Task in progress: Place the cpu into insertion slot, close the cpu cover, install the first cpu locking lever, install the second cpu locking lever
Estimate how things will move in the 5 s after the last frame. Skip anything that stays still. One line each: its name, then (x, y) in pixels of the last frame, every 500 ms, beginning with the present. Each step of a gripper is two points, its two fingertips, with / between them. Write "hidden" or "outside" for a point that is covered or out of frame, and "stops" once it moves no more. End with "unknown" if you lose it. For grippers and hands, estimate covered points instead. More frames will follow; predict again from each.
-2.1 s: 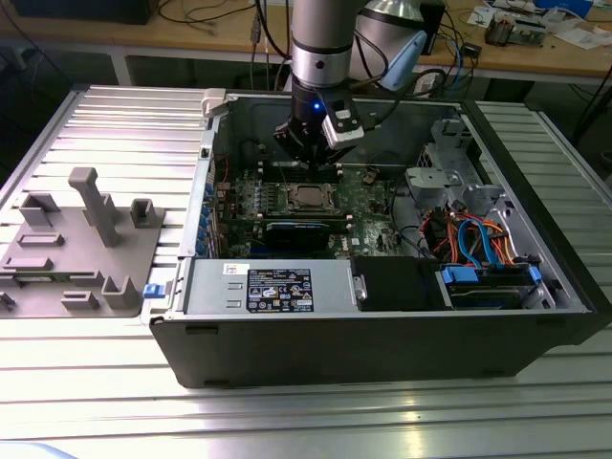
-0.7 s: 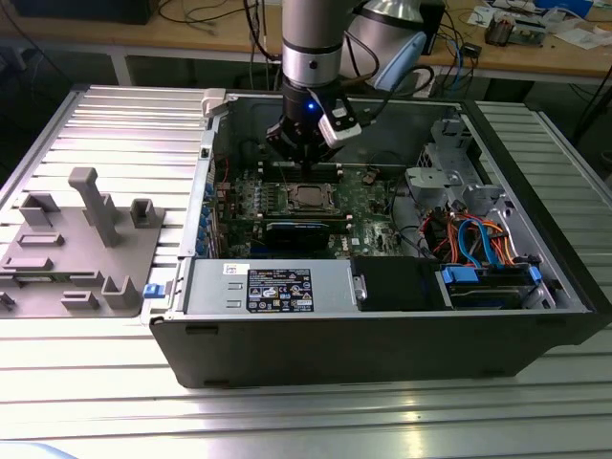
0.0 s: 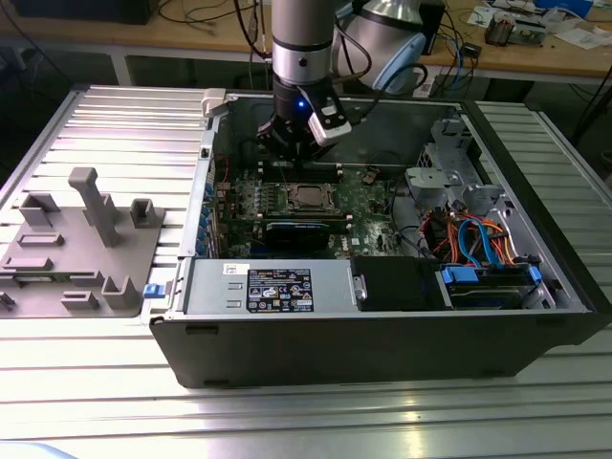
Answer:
gripper: (297, 177)/(297, 177) (290, 177)/(290, 177) (285, 176)/(285, 176) (280, 175)/(280, 175) (273, 174)/(273, 174) (271, 173)/(271, 173) (270, 171)/(269, 171) (269, 168)/(269, 168) (269, 166)/(268, 166) stops

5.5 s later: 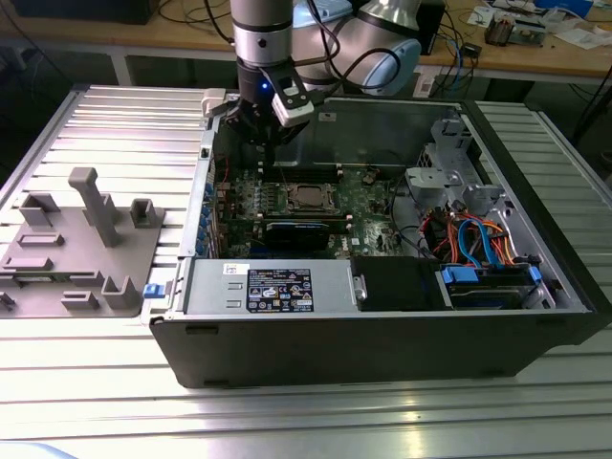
metal CPU locking lever: (283, 174) (284, 173) (284, 173) (285, 172) (290, 173) (303, 175) stops
gripper: (270, 162)/(270, 162) (272, 162)/(271, 162) (274, 162)/(274, 162) (278, 162)/(278, 162) (283, 162)/(283, 162) stops

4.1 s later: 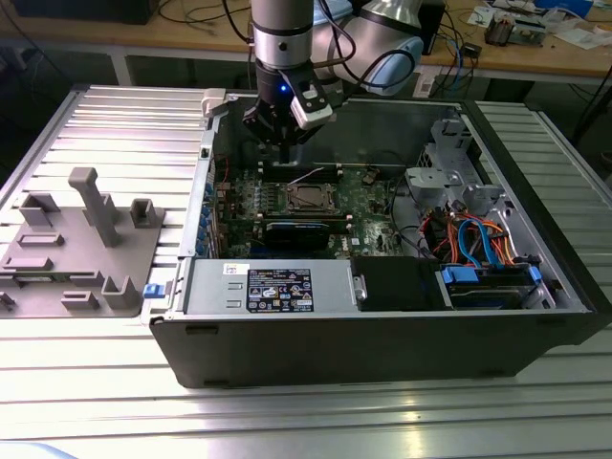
gripper: (285, 161)/(285, 161) (285, 161)/(285, 161) (285, 161)/(285, 161) (285, 161)/(285, 161) (287, 162)/(287, 162) (290, 165)/(290, 165) (293, 168)/(293, 168) (296, 170)/(296, 170) (298, 171)/(298, 171) stops

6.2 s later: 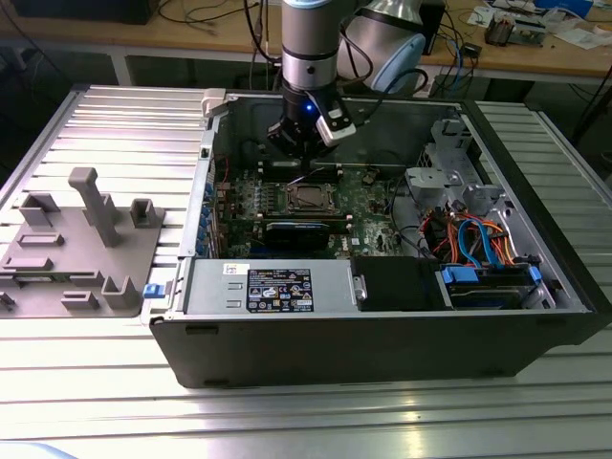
gripper: (305, 173)/(305, 173) (307, 173)/(306, 173) (309, 173)/(308, 173) (311, 174)/(310, 174) (312, 174)/(311, 174) (312, 175)/(312, 175) stops

